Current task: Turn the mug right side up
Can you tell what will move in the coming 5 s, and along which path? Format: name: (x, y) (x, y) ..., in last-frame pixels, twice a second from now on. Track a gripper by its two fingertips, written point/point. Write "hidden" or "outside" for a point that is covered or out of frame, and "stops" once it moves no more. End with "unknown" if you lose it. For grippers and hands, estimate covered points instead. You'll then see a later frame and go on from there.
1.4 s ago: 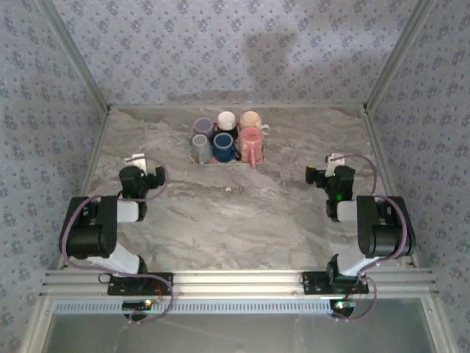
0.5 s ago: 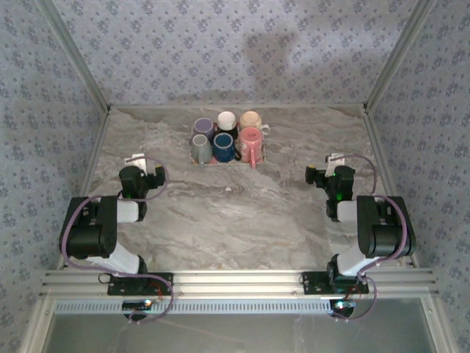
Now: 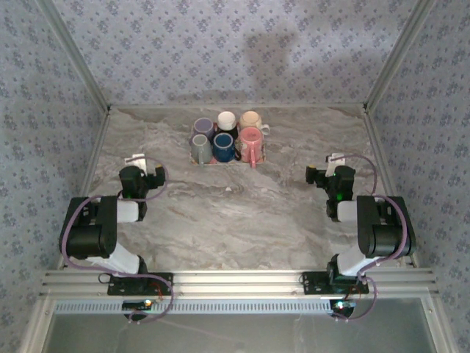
robot's left gripper: (133, 170)/(157, 167) (133, 153)/(161, 153) (179, 164)/(206, 176) (139, 183)/(167, 173) (147, 200)/(174, 191) (157, 198)/(184, 192) (159, 197)/(186, 192) (159, 197)/(186, 193) (158, 196)/(185, 192) (156, 194)/(183, 190) (187, 181)/(207, 179)
robot's right gripper: (312, 166)/(337, 167) (301, 155)/(328, 152) (250, 171)/(276, 154) (300, 159)/(328, 165) (269, 168)/(293, 171) (250, 155)/(274, 150) (242, 133)/(266, 129) (239, 141)/(262, 137) (241, 144)/(261, 140) (243, 141)/(264, 136) (254, 133)/(277, 133)

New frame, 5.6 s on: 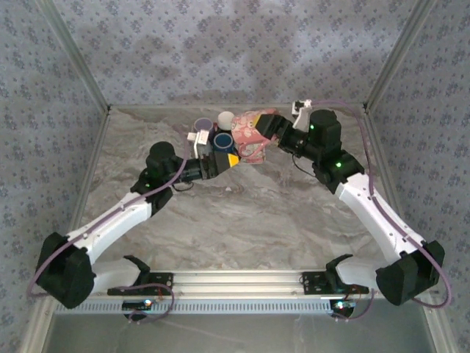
pink patterned mug: (252, 132) (250, 118) (243, 121) (243, 123) (238, 130) (218, 149) (187, 177) (185, 177) (183, 178) (185, 178) (188, 178)
robot's left gripper: (234, 163)/(237, 160) (234, 146)/(231, 142) (237, 142)/(233, 139) (237, 142)/(237, 141) (231, 148)/(230, 147) (208, 164)/(210, 164) (176, 195)/(180, 195) (170, 192)/(174, 192) (176, 196)/(180, 196) (182, 191)/(186, 191) (185, 193)/(190, 193)
robot's right gripper: (255, 121)/(268, 130) (255, 109)/(259, 120) (249, 114)/(252, 124) (248, 115)/(251, 122) (255, 121)/(262, 129) (266, 134)/(281, 140) (260, 163)/(285, 161) (259, 171)/(285, 166) (258, 176)/(284, 170) stops

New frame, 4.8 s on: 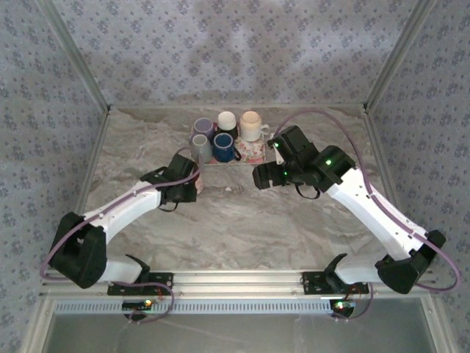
dark blue mug: (225, 148) (225, 148) (225, 148) (225, 148) (225, 148) (225, 148) (225, 148) (225, 147) (228, 145) (239, 138) (257, 126)
robot's left gripper: (186, 193)/(190, 193) (181, 188)/(192, 187) (174, 182)/(191, 181) (172, 168)/(191, 166) (165, 184)/(185, 182) (161, 192)/(180, 191) (158, 192)/(178, 191) (157, 193)/(177, 191) (158, 192)/(177, 190) (164, 185)/(182, 181) (215, 172)/(228, 170)
robot's right gripper: (260, 178)/(286, 171) (262, 177)/(289, 171) (264, 173)/(290, 166) (247, 149)/(270, 141) (219, 148)/(240, 136) (221, 152)/(241, 140) (215, 152)/(235, 141) (215, 151)/(234, 142) (219, 152)/(236, 145) (229, 139)/(250, 137) (252, 119)/(268, 130)

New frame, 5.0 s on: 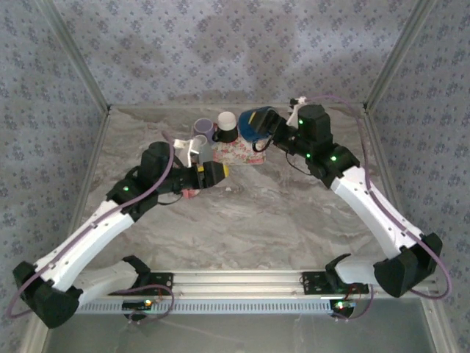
dark blue mug: (257, 126) (267, 124) (261, 124) (260, 124) (255, 129) (243, 148) (235, 171) (229, 178) (221, 181) (214, 181) (212, 181)
robot's left gripper: (215, 173)/(227, 170) (244, 145)/(246, 143) (260, 145)/(259, 143) (259, 142)/(259, 142) (258, 149)/(258, 149) (242, 161)/(245, 161) (225, 181)/(229, 182) (218, 194)/(221, 195) (210, 197)/(213, 197) stops
robot's right gripper: (252, 119)/(267, 130) (267, 115)/(274, 130) (262, 115)/(266, 131) (260, 113)/(261, 128) (270, 126)/(276, 143) (282, 155)/(298, 166) (287, 176)/(310, 179) (290, 178)/(316, 178) (287, 177)/(312, 177) (282, 176)/(308, 176) (280, 177)/(306, 176)

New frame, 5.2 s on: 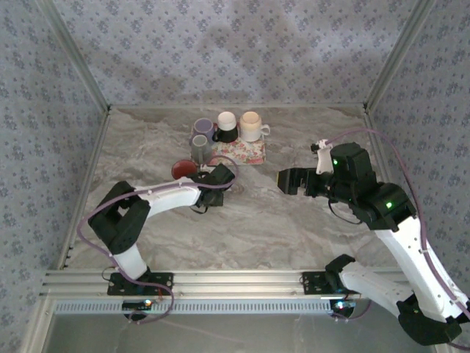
grey mug: (201, 149) (201, 149) (201, 149) (201, 149) (201, 149) (201, 149) (202, 149) (203, 148) (205, 144) (208, 138) (215, 128)
robot's left gripper: (205, 197)/(213, 197) (201, 192)/(217, 191) (193, 179)/(214, 179) (190, 140)/(216, 139) (187, 140)/(211, 137) (190, 147)/(212, 145) (195, 150)/(208, 149) (193, 150)/(209, 148) (193, 149)/(210, 147) (196, 135)/(213, 131) (203, 125)/(217, 115)
robot's right gripper: (280, 177)/(305, 176) (280, 178)/(306, 177) (277, 177)/(303, 175) (272, 178)/(298, 176) (276, 182)/(303, 180) (276, 183)/(303, 180) (277, 184)/(304, 182) (278, 186)/(306, 184) stops

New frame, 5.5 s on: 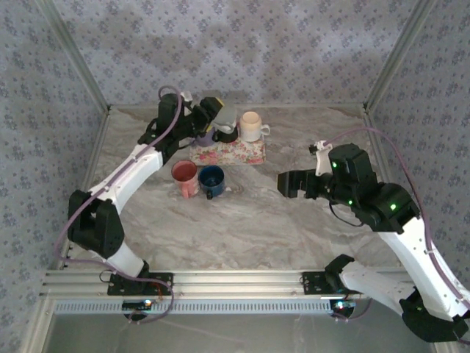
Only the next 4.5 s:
grey mug: (222, 117) (228, 113) (234, 111) (241, 116) (247, 118) (253, 116) (258, 113) (265, 118) (271, 126) (277, 132)
robot's left gripper: (214, 120)/(221, 106) (228, 120)/(231, 106) (231, 116)/(230, 102) (240, 122)/(239, 108) (246, 124)/(243, 110) (252, 121)/(249, 106) (261, 119)/(259, 105) (261, 122)/(258, 106) (251, 132)/(253, 113) (200, 139)/(217, 123)
robot's right gripper: (280, 179)/(307, 176) (270, 144)/(284, 149) (257, 125)/(263, 140) (253, 127)/(258, 139) (250, 126)/(252, 134) (248, 129)/(248, 132) (255, 128)/(256, 130) (256, 131)/(256, 133) (262, 136)/(263, 138) (277, 152)/(279, 153)

